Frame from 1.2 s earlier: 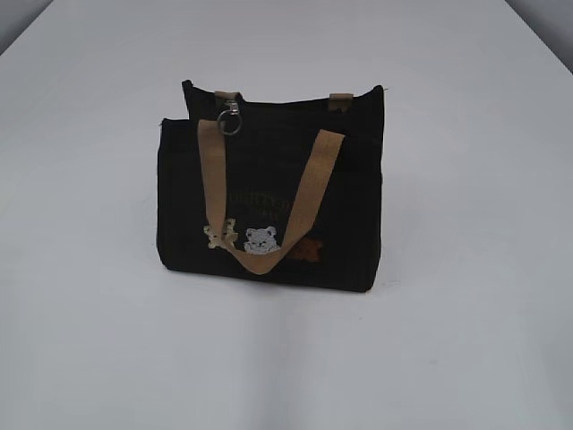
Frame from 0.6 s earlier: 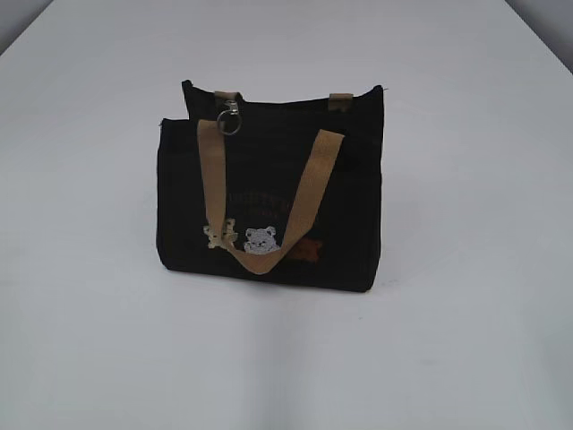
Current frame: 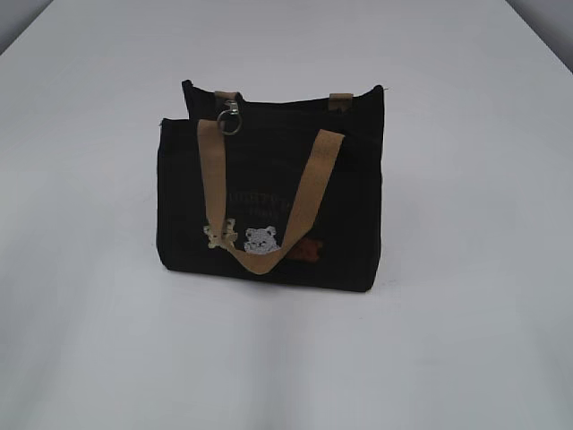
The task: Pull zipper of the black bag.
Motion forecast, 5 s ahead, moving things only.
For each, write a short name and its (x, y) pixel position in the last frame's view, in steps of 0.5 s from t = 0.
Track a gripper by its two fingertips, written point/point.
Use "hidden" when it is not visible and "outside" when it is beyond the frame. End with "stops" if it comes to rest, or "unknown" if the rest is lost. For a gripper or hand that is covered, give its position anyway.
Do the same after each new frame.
black tote bag with tan straps: (270, 190) (270, 190) (270, 190) (282, 192) (294, 195) stops
robot's left gripper: outside (114, 140)/(134, 167) (201, 168)/(214, 189) (233, 187)/(235, 190) (232, 187)/(234, 190) (231, 186)/(233, 190) (230, 186)/(232, 190) (232, 187)/(234, 190) (223, 185)/(232, 194) (128, 212)/(144, 213) outside/(4, 255)
robot's right gripper: outside outside outside (420, 115)/(452, 105) (234, 105)/(263, 116) (239, 106)/(265, 115) (242, 121)/(252, 124) (335, 112)/(335, 112) (371, 105)/(391, 109) (476, 128)/(512, 127) outside

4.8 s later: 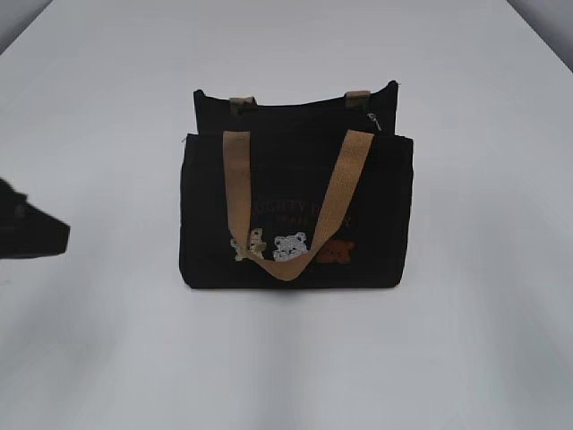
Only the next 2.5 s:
robot's left gripper: (53, 241)/(71, 240) outside stops

